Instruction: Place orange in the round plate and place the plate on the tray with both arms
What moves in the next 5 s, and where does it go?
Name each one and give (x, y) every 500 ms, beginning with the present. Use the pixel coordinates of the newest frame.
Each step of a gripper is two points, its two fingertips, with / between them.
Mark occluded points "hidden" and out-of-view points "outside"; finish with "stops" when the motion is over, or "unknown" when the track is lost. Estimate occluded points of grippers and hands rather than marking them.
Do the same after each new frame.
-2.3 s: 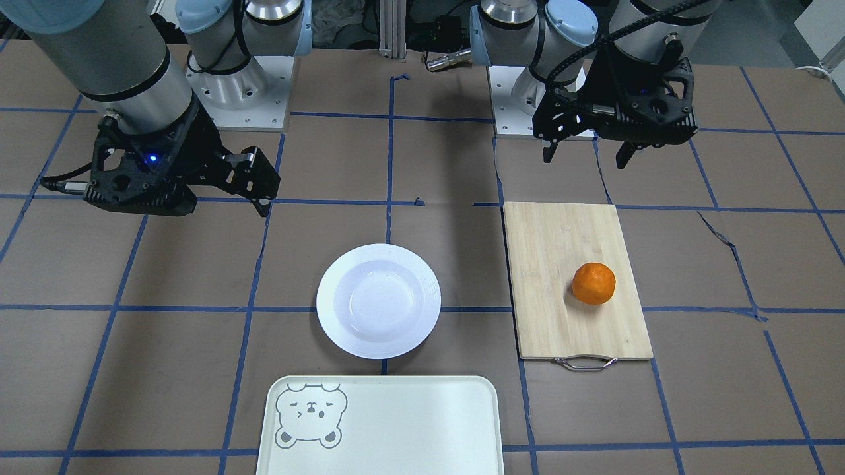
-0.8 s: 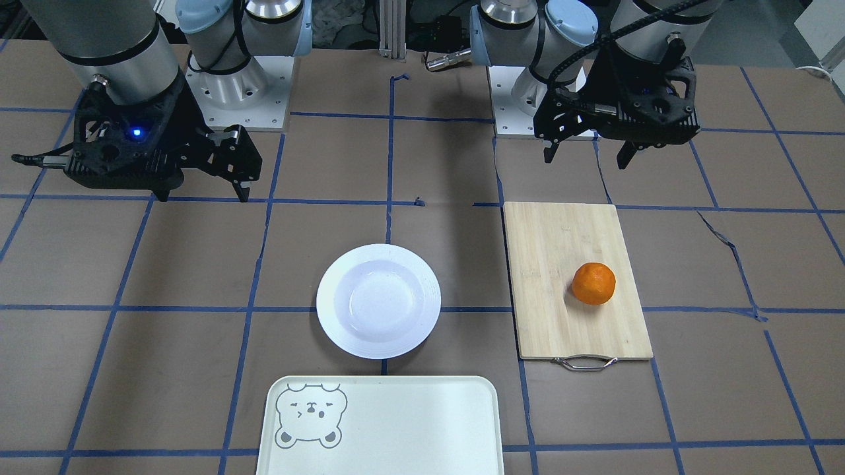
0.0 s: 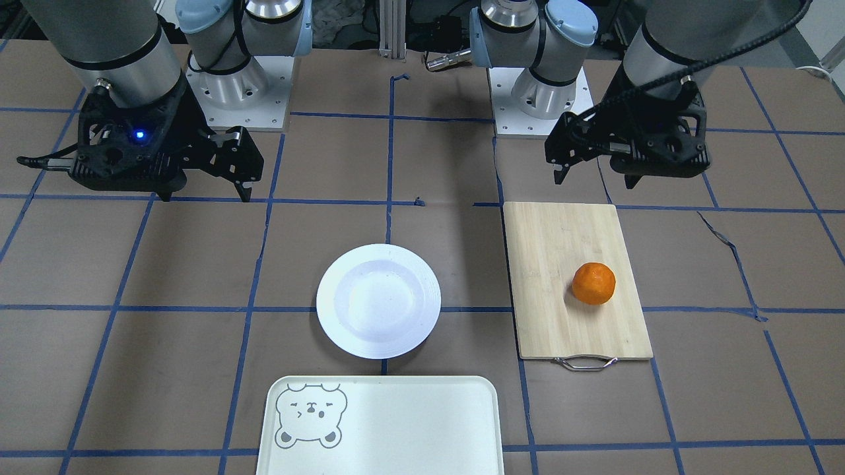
orange: (594, 284) (594, 284) (594, 284) (590, 284) (564, 286) (538, 288) (500, 290) (440, 294) (384, 297) stops
robot's left gripper: (623, 181)/(559, 178) (632, 234)/(576, 235) (614, 275)/(566, 268) (618, 289)/(571, 278) (611, 289)/(574, 281) (603, 293)/(564, 286) (497, 283)/(458, 281) (415, 287)/(378, 287) (407, 295)/(362, 295) (457, 255)/(402, 257) (517, 179)/(455, 179)
robot's right gripper: (245, 196)/(173, 196) (241, 198)/(169, 197) (240, 200)/(169, 198) (241, 200)/(170, 199) (241, 200)/(171, 199) (241, 201)/(170, 199) (242, 201)/(171, 199) (242, 201)/(172, 199) (242, 201)/(172, 199) (241, 202)/(171, 200) (270, 217)/(210, 221)

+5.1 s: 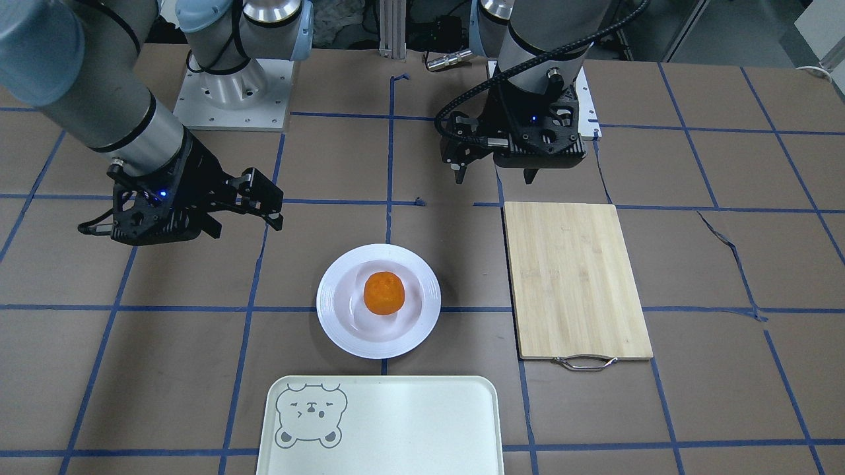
orange: (384, 293) (384, 293) (384, 293) (384, 293) (384, 293) (384, 293) (384, 293) (385, 294) (388, 296) (390, 299) (385, 342)
white round plate: (379, 301) (379, 301) (379, 301) (379, 301) (379, 301) (379, 301) (379, 301) (378, 301) (378, 302) (377, 302) (367, 341)
robot's left gripper: (523, 179)/(461, 179) (557, 187)/(495, 189) (581, 173)/(519, 175) stops
robot's right gripper: (278, 224)/(221, 231) (319, 242)/(277, 265) (334, 246)/(308, 264) (337, 271)/(317, 281) (340, 278)/(321, 287) (342, 280)/(324, 289) (345, 281)/(330, 288) (348, 281)/(337, 286) (345, 282)/(342, 283) (344, 280)/(342, 280) (335, 287)/(333, 287)

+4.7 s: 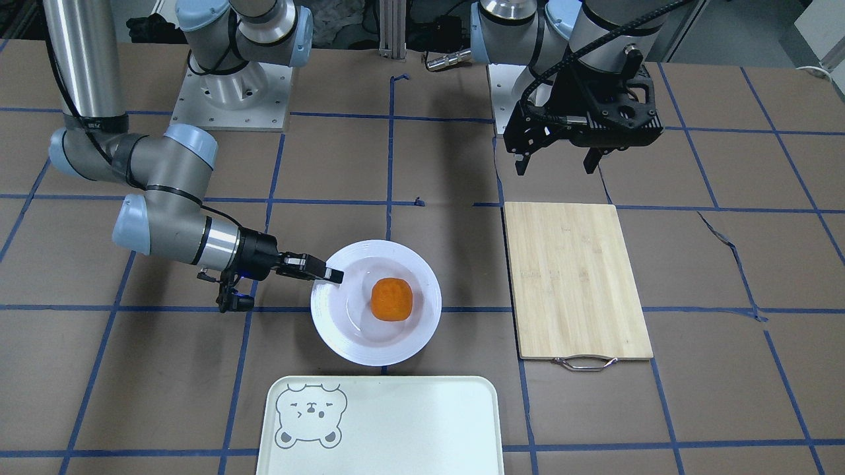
orange: (391, 300) (383, 365) (374, 430) (373, 448) (379, 446) stops
white round plate: (376, 302) (362, 362) (347, 421) (345, 437) (352, 435) (357, 435) stops
robot's right gripper: (343, 279)/(341, 279) (326, 308)/(325, 308) (307, 397)/(305, 396) (311, 409)/(310, 407) (319, 407)/(317, 405) (325, 407)/(318, 402) (308, 414)/(286, 400) (276, 374)/(239, 361) (235, 264)/(178, 252) (200, 220)/(136, 205) (196, 217)/(131, 202)

